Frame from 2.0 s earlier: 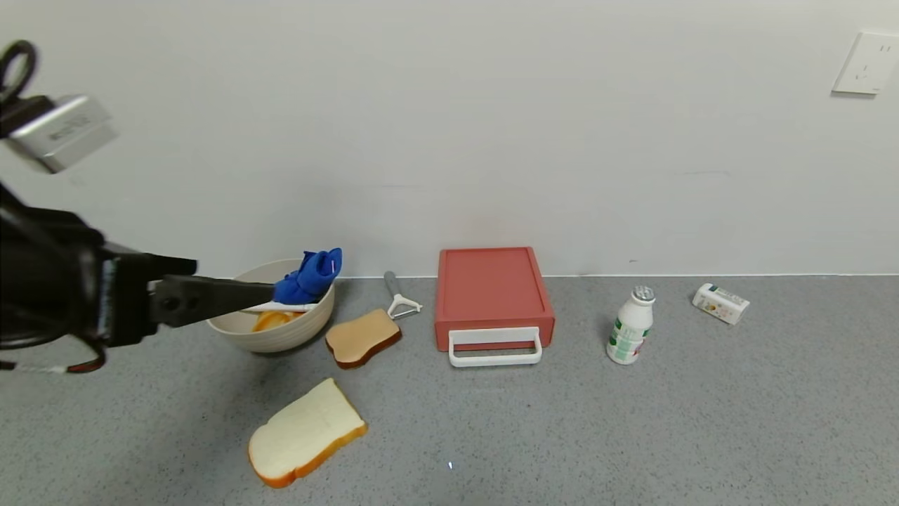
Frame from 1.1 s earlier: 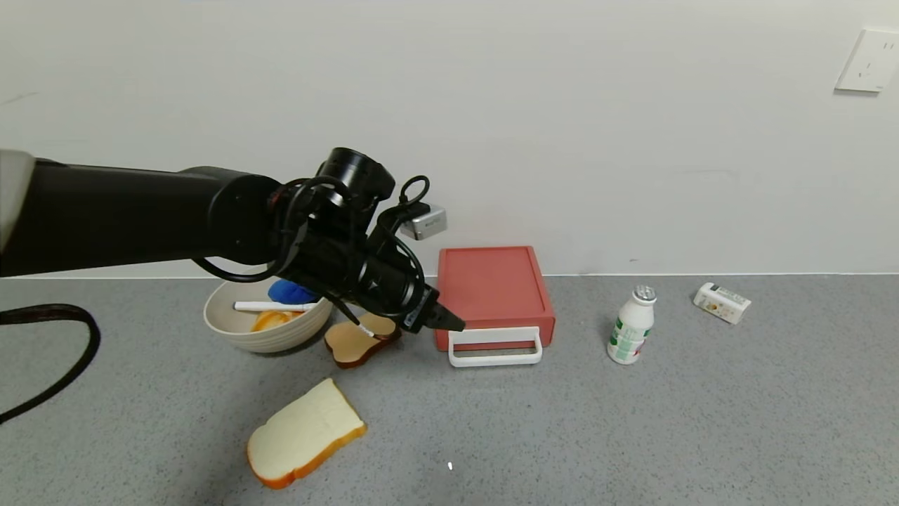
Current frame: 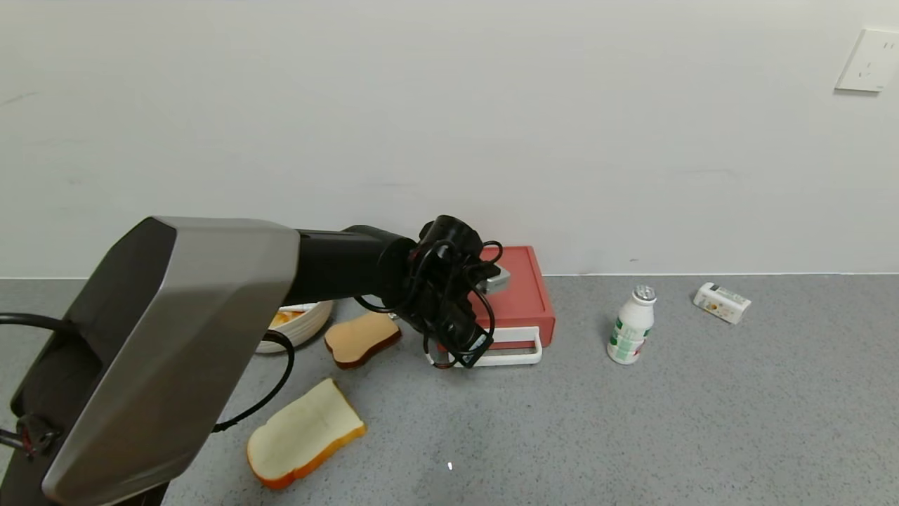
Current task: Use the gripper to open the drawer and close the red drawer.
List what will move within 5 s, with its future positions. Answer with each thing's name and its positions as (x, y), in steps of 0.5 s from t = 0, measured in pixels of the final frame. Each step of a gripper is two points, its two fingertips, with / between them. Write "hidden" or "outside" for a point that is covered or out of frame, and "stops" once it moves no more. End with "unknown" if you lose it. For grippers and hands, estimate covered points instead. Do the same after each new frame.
red drawer with white handle: (494, 312) (494, 312) (494, 312) (494, 312) (495, 320) (497, 339) (499, 363) (502, 384) (504, 394) stops
robot's left gripper: (476, 350)/(478, 352) (469, 347)/(471, 349) (468, 344)/(470, 346) (465, 354)/(467, 356) (464, 370)/(465, 372) (462, 396)/(463, 399) (458, 431)/(460, 434) (461, 453)/(462, 456) (459, 469)/(460, 473) (461, 443)/(463, 447) (445, 395)/(448, 398)

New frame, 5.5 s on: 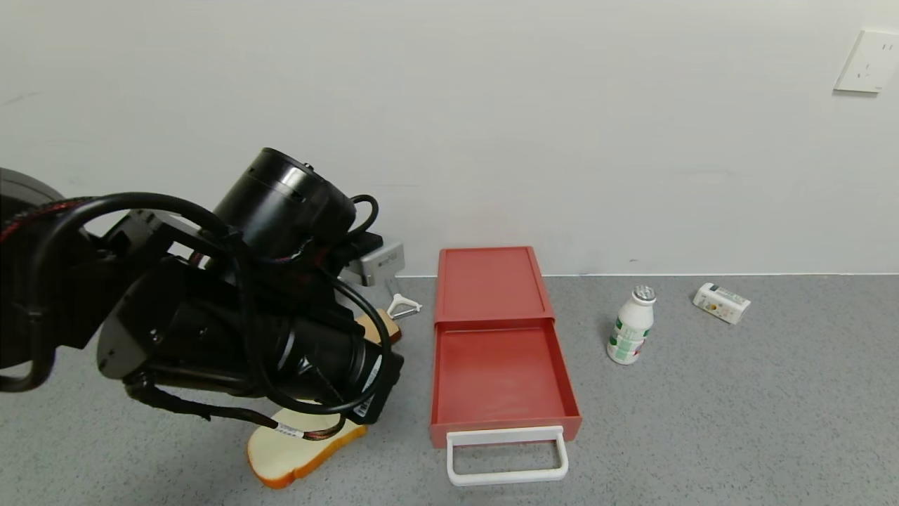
red drawer with white handle: (504, 395) (504, 395) (504, 395) (504, 395) (504, 395) (504, 395) (504, 395) (504, 395) (504, 395) (503, 384) (501, 366)
robot's left gripper: (389, 380)/(393, 382) (367, 364)/(371, 365) (378, 369)/(383, 371) (453, 395)/(458, 396) (497, 459)/(502, 460) (518, 499)/(522, 500) outside outside (525, 501)/(529, 502) (523, 472)/(527, 472) (514, 453)/(518, 453)

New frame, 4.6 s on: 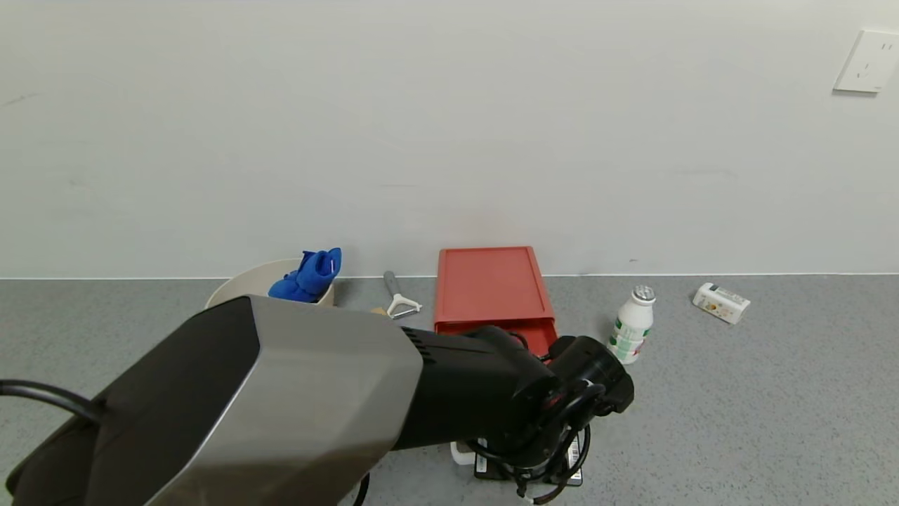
red drawer with white handle: (503, 381) (501, 363) (498, 345) (496, 328) (494, 317) stops
robot's left gripper: (522, 464)/(526, 464) (514, 446)/(518, 447) (509, 421)/(512, 421) (498, 395)/(502, 395) (496, 378)/(500, 378) (489, 367)/(492, 368) (481, 371)/(484, 372) (470, 351)/(474, 352) (446, 295)/(450, 296) (422, 279)/(433, 283) (399, 276)/(438, 289)

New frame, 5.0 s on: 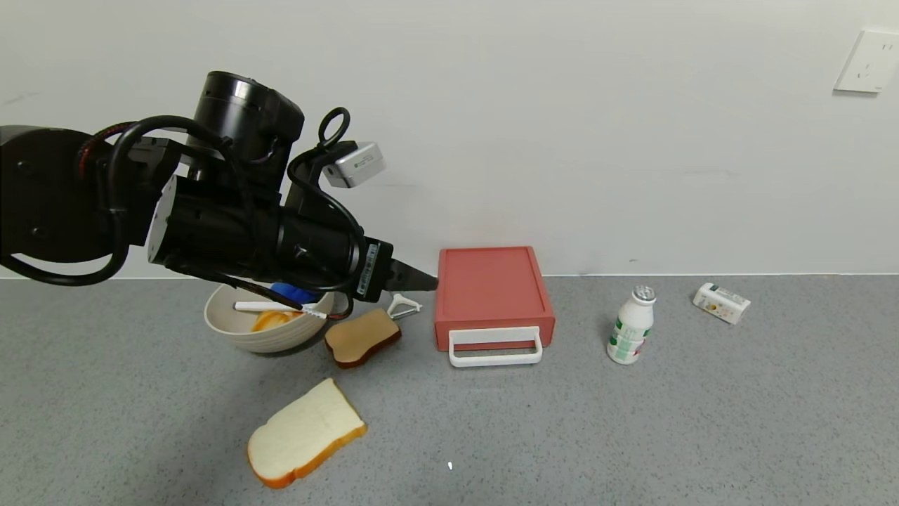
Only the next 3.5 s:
robot's left gripper: (399, 276)/(438, 289) (379, 262)/(429, 278) (310, 245)/(372, 266) (208, 252)/(282, 281) (46, 287)/(136, 320) outside outside outside

